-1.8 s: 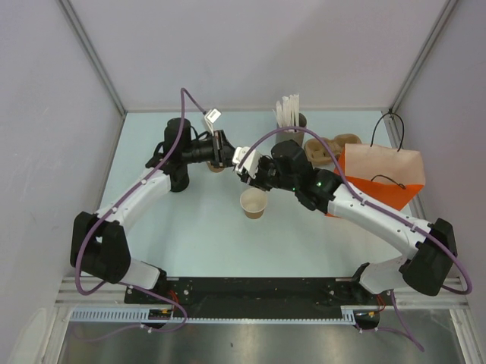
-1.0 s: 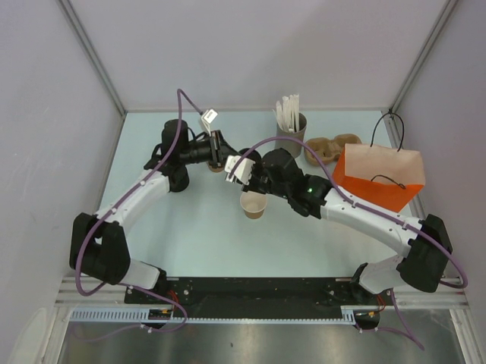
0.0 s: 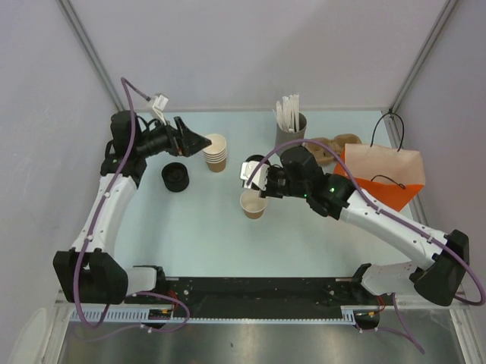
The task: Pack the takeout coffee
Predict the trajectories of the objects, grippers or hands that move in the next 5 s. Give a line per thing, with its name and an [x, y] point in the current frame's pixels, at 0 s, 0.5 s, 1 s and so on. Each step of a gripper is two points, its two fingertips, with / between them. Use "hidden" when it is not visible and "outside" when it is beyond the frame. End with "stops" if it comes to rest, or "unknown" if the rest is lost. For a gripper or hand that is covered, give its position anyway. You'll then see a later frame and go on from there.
black cup lid: [257, 166] [257, 169] [258, 172] [258, 178] [258, 187] [254, 196] stops
robot's left gripper: [197, 139]/[211, 142] [177, 140]/[198, 155] [175, 163]/[196, 181] [179, 163]/[199, 183] stops
robot's right gripper: [256, 181]/[256, 181] [263, 181]/[263, 181] [260, 180]/[260, 180] [258, 182]/[259, 181] [257, 194]/[257, 193] [253, 202]/[253, 201] [253, 205]/[253, 205] [254, 207]/[254, 207] [254, 208]/[254, 208] [253, 208]/[253, 207] [253, 211]/[252, 203]

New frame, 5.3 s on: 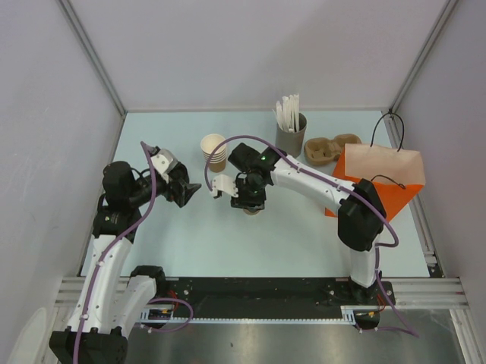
robot's left gripper: [182, 164]/[200, 184] [182, 164]/[201, 184] [202, 164]/[216, 186] [234, 165]/[245, 183] [241, 172]/[251, 187] [243, 180]/[252, 193] [246, 183]/[252, 193] [248, 188]/[253, 195] stops
robot's right gripper: [252, 211]/[251, 202] [253, 206]/[252, 193] [276, 174]/[285, 148] [282, 186]/[291, 159] [279, 195]/[286, 168] [279, 196]/[286, 168] [278, 197]/[285, 169] [279, 196]/[286, 168] [279, 194]/[286, 166] [270, 190]/[280, 166] [265, 186]/[277, 168]

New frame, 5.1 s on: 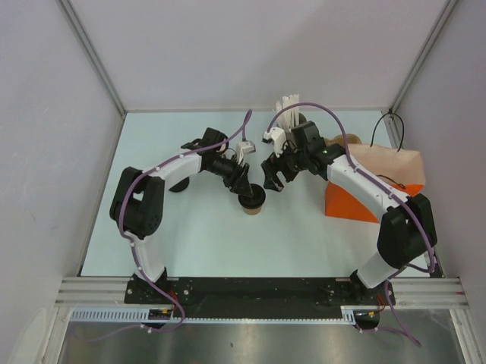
robot's right gripper: [265, 186]/[277, 170] [265, 185]/[274, 175] [263, 189]/[271, 181] [264, 190]/[272, 182] [263, 191]/[271, 183] [263, 189]/[272, 180] [264, 189]/[272, 178] [257, 218]/[258, 202] [256, 204]/[263, 182] [257, 199]/[267, 181] [256, 195]/[266, 180]

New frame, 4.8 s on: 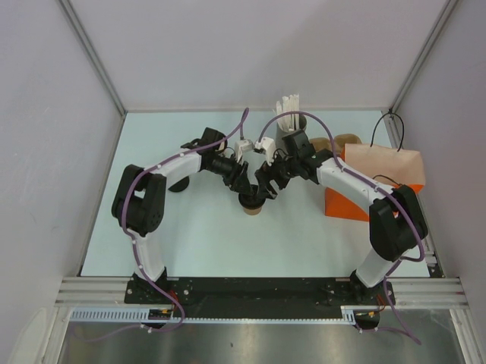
robot's left gripper: [249, 189]/[253, 195] [249, 190]/[253, 197] [248, 192]/[252, 198] [248, 191]/[252, 198] [247, 191]/[252, 198] [244, 190]/[250, 198] [244, 193]/[249, 199] [243, 192]/[247, 195] [244, 184]/[247, 188] [242, 176]/[246, 182] [239, 178]/[243, 186]
robot's right gripper: [258, 195]/[268, 179] [255, 194]/[266, 180] [255, 194]/[265, 184] [256, 193]/[265, 185] [252, 199]/[259, 192] [251, 199]/[256, 193] stops

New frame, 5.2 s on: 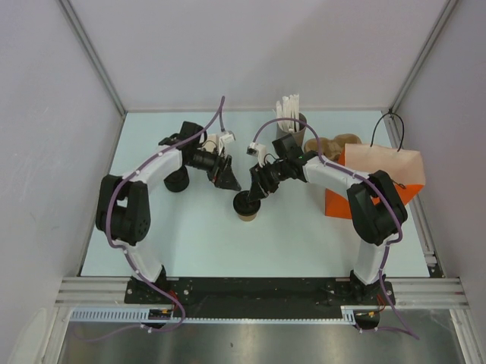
robot's left gripper: [235, 179]/[241, 188] [225, 197]/[233, 206] [228, 198]/[235, 206] [231, 203]/[235, 206] [232, 204]/[235, 206] [229, 200]/[236, 205] [226, 182]/[234, 192] [226, 182]/[233, 192] [226, 183]/[233, 193] [222, 185]/[231, 196] [203, 174]/[217, 191]
robot's right gripper: [249, 199]/[254, 195] [249, 199]/[253, 195] [249, 199]/[253, 195] [249, 200]/[253, 195] [249, 200]/[253, 195] [249, 200]/[253, 195] [250, 198]/[256, 192] [255, 197]/[264, 188] [251, 204]/[259, 193] [260, 194]/[269, 174] [277, 213]/[280, 185]

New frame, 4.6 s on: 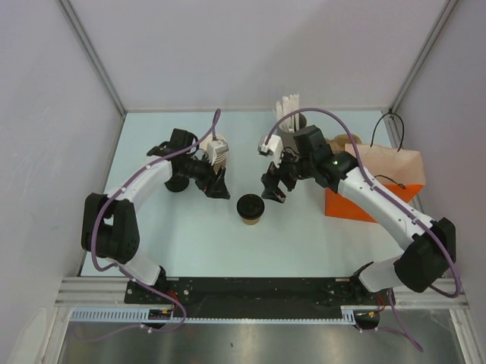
brown paper cup: [251, 210] [251, 210] [251, 210] [251, 210] [251, 210] [253, 207] [255, 205] [260, 200] [269, 193] [275, 199] [275, 199]
black cup lid: [251, 206] [251, 206] [251, 206] [251, 206] [251, 206] [254, 203] [257, 201] [262, 197] [271, 190] [276, 194] [276, 194]
robot's left gripper: [221, 185]/[230, 196] [200, 175]/[214, 192] [189, 189]/[204, 205] stops
robot's right gripper: [263, 196]/[271, 173] [277, 216]/[278, 188] [273, 220]/[266, 193] [262, 216]/[257, 200] [257, 215]/[254, 206] [256, 213]/[254, 210] [257, 212]/[256, 209] [262, 209]/[262, 207] [270, 197]/[270, 195] [274, 201]/[274, 199] [273, 206]/[277, 196]

